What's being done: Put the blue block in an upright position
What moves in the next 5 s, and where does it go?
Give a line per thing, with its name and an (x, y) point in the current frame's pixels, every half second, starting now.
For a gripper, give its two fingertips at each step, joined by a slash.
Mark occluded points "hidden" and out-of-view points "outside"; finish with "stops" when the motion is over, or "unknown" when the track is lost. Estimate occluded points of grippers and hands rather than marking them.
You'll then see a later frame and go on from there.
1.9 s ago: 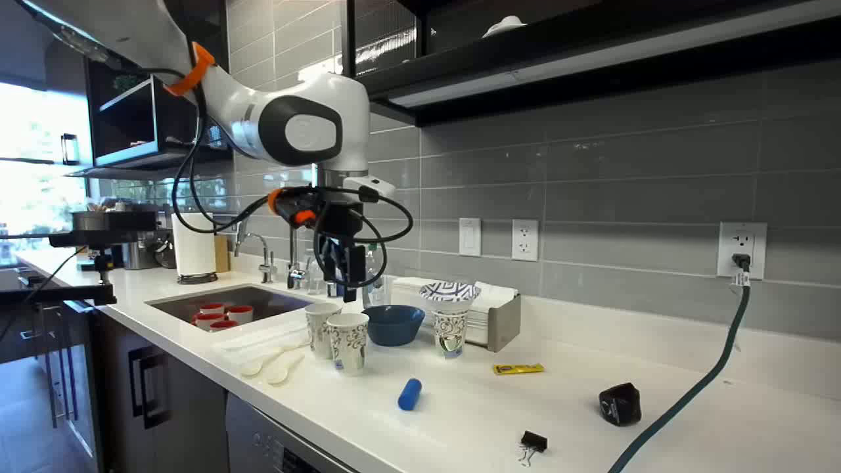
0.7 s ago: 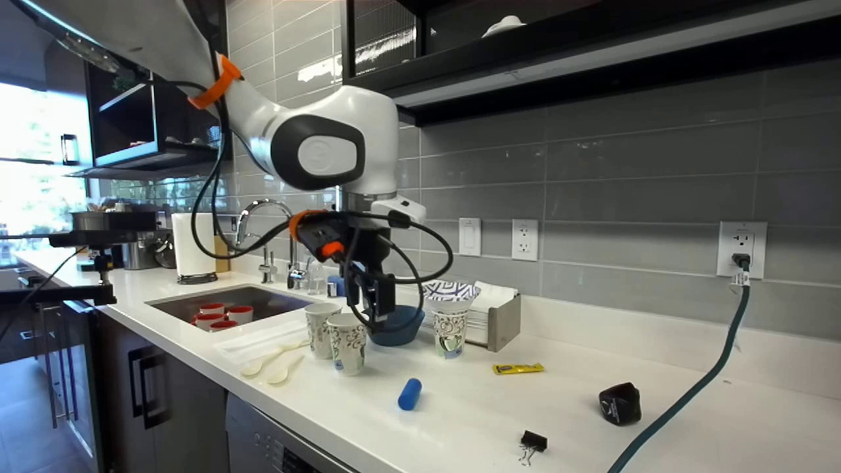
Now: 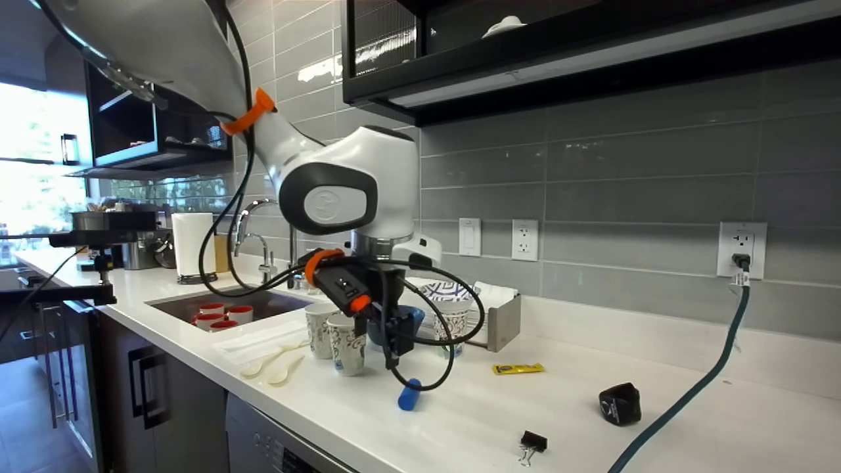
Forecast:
blue cylindrical block: (410, 394) (410, 394) (410, 394) (410, 394) (410, 394) (410, 394) (411, 394) (411, 396) (420, 397) (429, 388) (429, 372)
gripper: (392, 366)/(362, 337) (404, 382)/(366, 357) (411, 389)/(371, 367) (409, 389)/(369, 369) (414, 401)/(374, 381) (421, 406)/(381, 389) (416, 404)/(397, 396) (416, 402)/(401, 396) (425, 409)/(408, 406) (435, 392)/(419, 390) (441, 375)/(423, 376)

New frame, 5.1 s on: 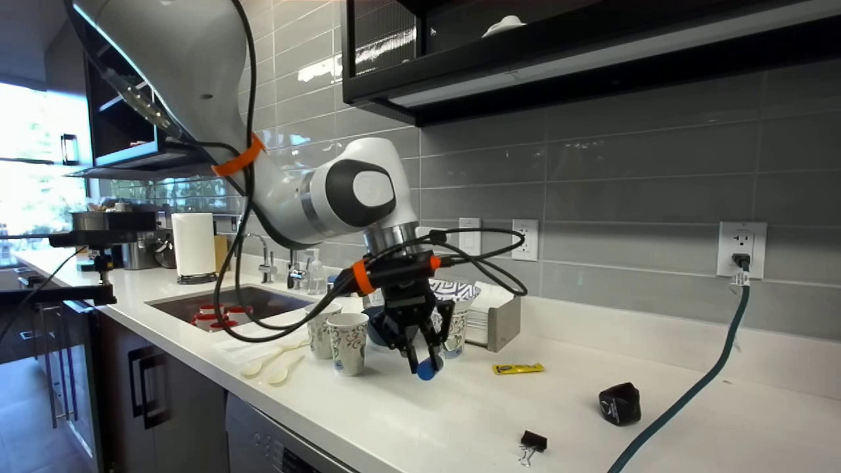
blue cylindrical block: (428, 368) (410, 366) (406, 376) (410, 384) (413, 392) (416, 399) (420, 402) (425, 402) (423, 405) stops
gripper: (437, 368)/(419, 371) (416, 357)/(397, 364) (416, 365)/(398, 374) (417, 369)/(399, 379) (418, 369)/(401, 381) (422, 377)/(408, 390) (425, 383)/(414, 395) (431, 378)/(422, 388) (428, 382)/(420, 391) stops

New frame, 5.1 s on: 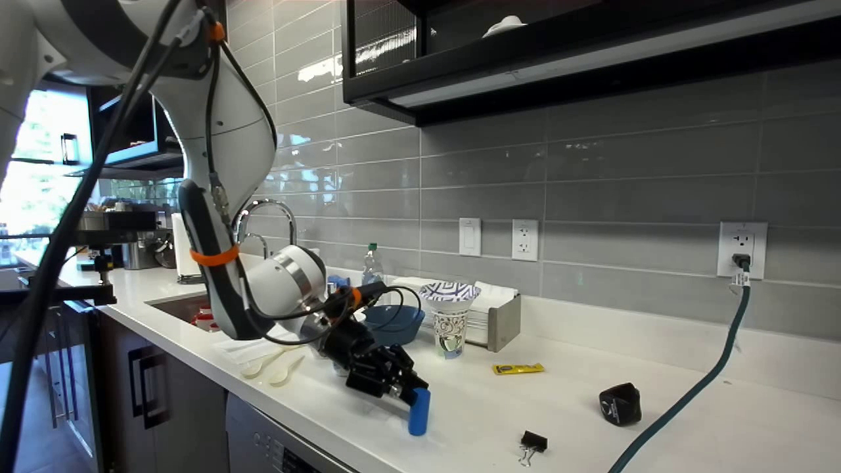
gripper: (425, 388)/(416, 396) (421, 393)/(411, 402) (421, 389)/(398, 409) (420, 385)/(387, 413) (419, 385)/(383, 417) (420, 381)/(384, 418) (424, 377)/(385, 414) (428, 365)/(379, 401) (423, 369)/(368, 395) (421, 367)/(369, 381) (418, 368)/(368, 376)

